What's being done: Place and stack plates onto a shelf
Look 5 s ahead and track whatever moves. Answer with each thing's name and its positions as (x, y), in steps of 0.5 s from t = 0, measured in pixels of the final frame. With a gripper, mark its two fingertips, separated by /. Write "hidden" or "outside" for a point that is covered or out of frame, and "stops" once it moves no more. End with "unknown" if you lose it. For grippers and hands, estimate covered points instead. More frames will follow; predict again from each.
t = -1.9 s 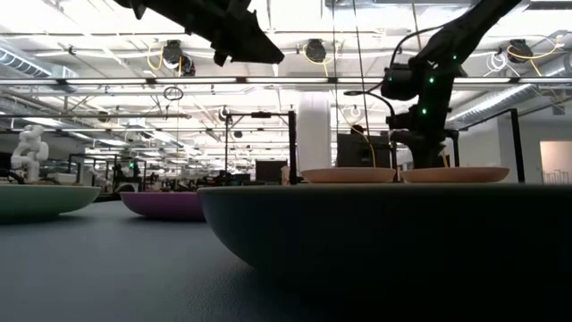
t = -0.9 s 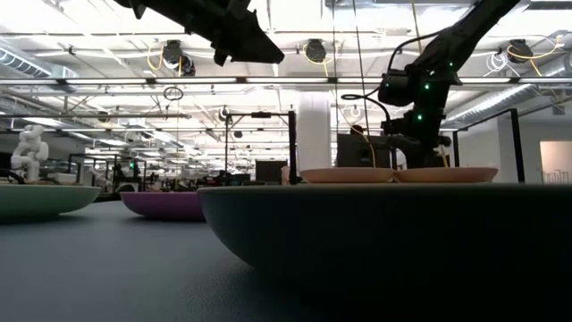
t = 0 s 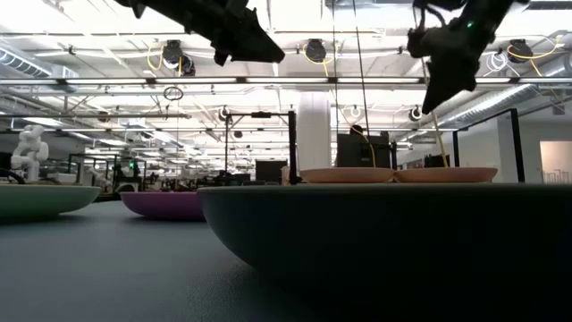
robot's left gripper: (283, 59)/(285, 56) (276, 71)/(278, 68) (272, 68)/(274, 65) stops
robot's right gripper: (427, 112)/(427, 112) (433, 86)/(433, 86) (455, 80)/(455, 80) (469, 97)/(469, 98) (506, 83)/(503, 89) outside outside outside outside outside outside

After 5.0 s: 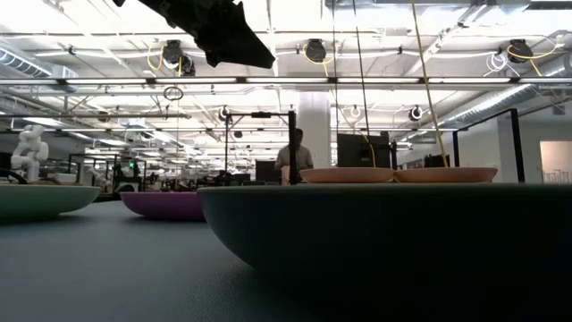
grey plate: hidden hidden hidden hidden hidden hidden (568, 134) (567, 115) (565, 97) hidden hidden
dark green plate: (415, 237) (415, 237) (415, 237) (415, 237) (415, 237) (415, 237) (415, 237) (415, 237) (414, 237) (405, 240) (397, 241)

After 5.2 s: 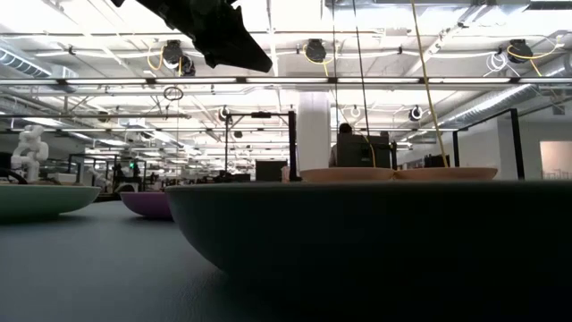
grey plate: hidden hidden hidden hidden (548, 139) (509, 87) (463, 52) (431, 49) (409, 51) (399, 76) (389, 101)
robot's right gripper: outside outside outside outside outside outside (543, 28)/(543, 28) (488, 32)/(488, 32) (453, 32)/(453, 32) (423, 53)/(423, 53) (412, 90)/(412, 90)

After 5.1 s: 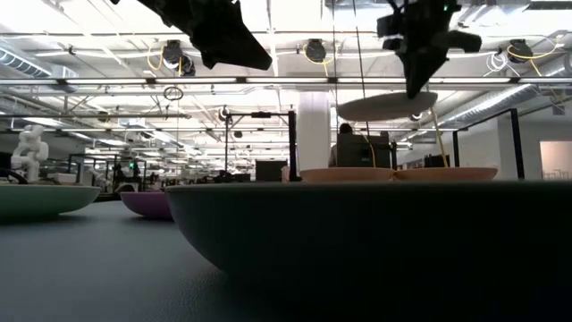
grey plate: (387, 106) (405, 140) (427, 152) (433, 158) (439, 164) (444, 168) stops
robot's left gripper: (271, 67)/(272, 63) (271, 66)/(272, 62) (271, 66)/(272, 62) (271, 66)/(272, 62) (271, 66)/(272, 62) (271, 66)/(272, 62) (270, 67)/(272, 64) (262, 72)/(264, 68) (182, 96)/(182, 89) (38, 103)/(29, 95) outside
robot's right gripper: (411, 98)/(411, 98) (424, 129)/(424, 129) (443, 142)/(443, 142) (458, 156)/(458, 156) (458, 157)/(457, 157) (458, 157)/(457, 157) (455, 143)/(454, 142) (426, 99)/(422, 101) (443, 110)/(435, 110) stops

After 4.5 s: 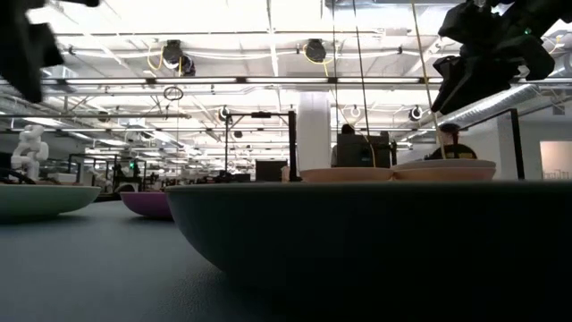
light green plate: (23, 202) (23, 202) (23, 202) (23, 202) (20, 202) (37, 190) (99, 155) (171, 116) (238, 82) (297, 55) (346, 33)
robot's left gripper: (38, 103)/(29, 95) outside outside outside outside outside outside (101, 69)/(100, 68) (227, 84)/(227, 84) (273, 77)/(272, 77) (325, 40)/(325, 40)
robot's right gripper: (444, 108)/(436, 108) (445, 108)/(436, 108) (445, 108)/(436, 108) (445, 108)/(436, 108) (445, 108)/(436, 108) (445, 108)/(436, 108) (445, 108)/(436, 108) (445, 108)/(436, 108) (443, 106)/(439, 106) (444, 99)/(440, 100) (449, 97)/(444, 98)

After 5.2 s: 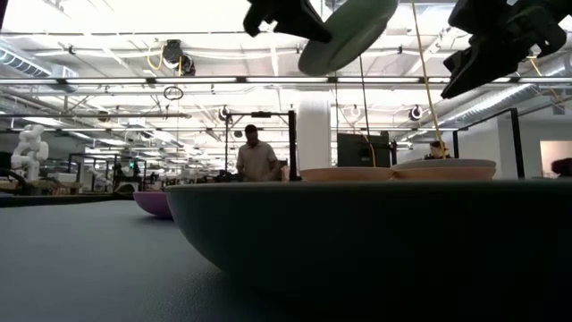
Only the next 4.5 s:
light green plate: (349, 32) (365, 33) (373, 60) (366, 91) (356, 115) (352, 133) (353, 149) (349, 154) stops
robot's left gripper: (332, 39)/(331, 40) (362, 33)/(362, 34) (376, 64)/(377, 64) (379, 83)/(380, 84) (363, 109)/(364, 109) (352, 125)/(352, 125) (343, 155)/(342, 155) (339, 157)/(338, 158) (335, 159)/(334, 159) (334, 159)/(334, 160)
robot's right gripper: (448, 93)/(445, 94) (450, 73)/(450, 73) stops

